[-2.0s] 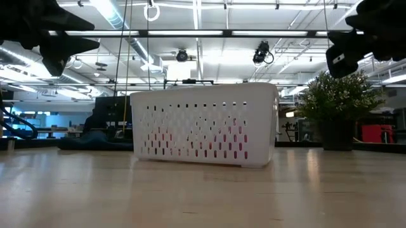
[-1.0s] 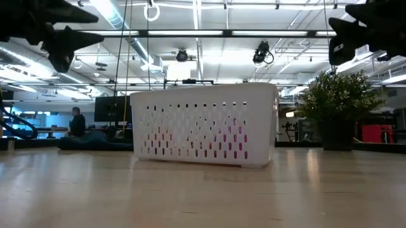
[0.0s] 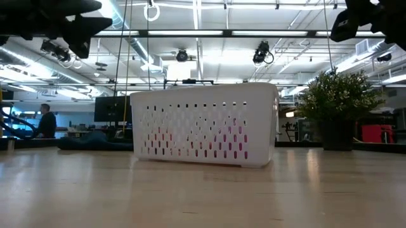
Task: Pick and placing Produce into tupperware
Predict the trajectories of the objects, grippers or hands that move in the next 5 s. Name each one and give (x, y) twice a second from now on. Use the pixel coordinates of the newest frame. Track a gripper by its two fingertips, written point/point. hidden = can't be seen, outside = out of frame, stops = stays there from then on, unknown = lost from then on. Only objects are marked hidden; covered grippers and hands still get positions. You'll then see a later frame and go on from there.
robot's left gripper: (112, 21)/(102, 6) (108, 22)/(99, 8) (98, 8)/outside (90, 3)/outside (90, 3)/outside (92, 25)/(78, 11) (92, 42)/(78, 28) (91, 45)/(78, 32) stops
robot's right gripper: outside outside outside/(340, 1) outside/(340, 2) outside outside/(347, 7) (366, 28)/(345, 44) (367, 48)/(347, 62) stops

